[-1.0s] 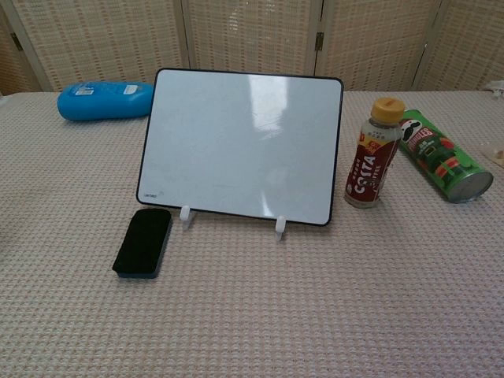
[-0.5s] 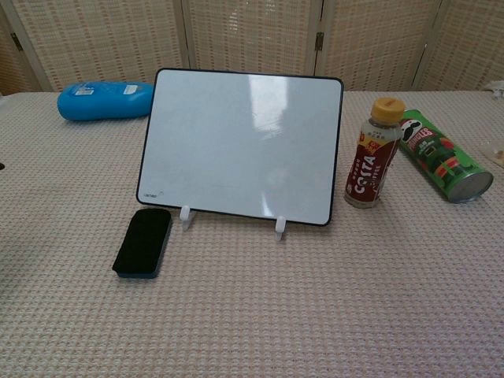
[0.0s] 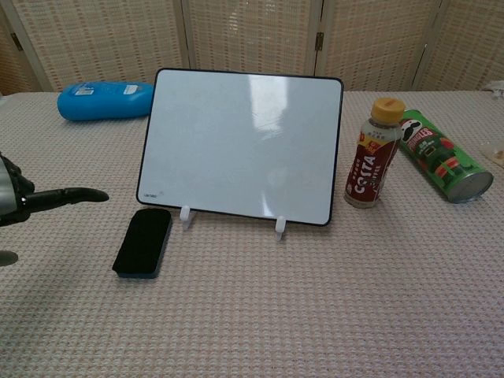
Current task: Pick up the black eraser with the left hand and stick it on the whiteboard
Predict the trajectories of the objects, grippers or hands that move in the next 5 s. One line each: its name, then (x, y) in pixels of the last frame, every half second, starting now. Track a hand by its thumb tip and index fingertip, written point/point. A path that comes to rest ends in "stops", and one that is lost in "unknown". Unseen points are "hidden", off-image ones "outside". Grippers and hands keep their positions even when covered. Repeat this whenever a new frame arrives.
black eraser: (143, 243) (143, 243) (143, 243) (140, 242) (135, 239) (131, 237) (117, 213) (138, 161) (181, 148) (202, 147) (217, 153)
left robot hand: (16, 258)/(107, 197) (85, 260)/(175, 228) (89, 253)/(174, 233) (99, 250)/(171, 242) (106, 248)/(159, 251) (101, 247)/(156, 250) (85, 233)/(142, 215) (108, 187)/(166, 160) (157, 167)/(219, 144) (181, 163)/(244, 145) (197, 167)/(259, 153)

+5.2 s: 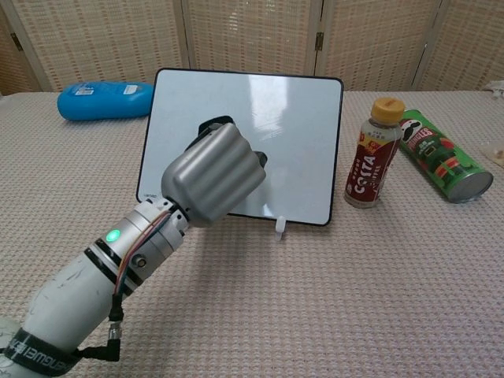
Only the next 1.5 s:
black eraser: (222, 157) (224, 166) stops
left robot hand: (202, 170)/(264, 158) (188, 177)/(272, 135) (126, 180)/(212, 104) (28, 209)/(79, 106)

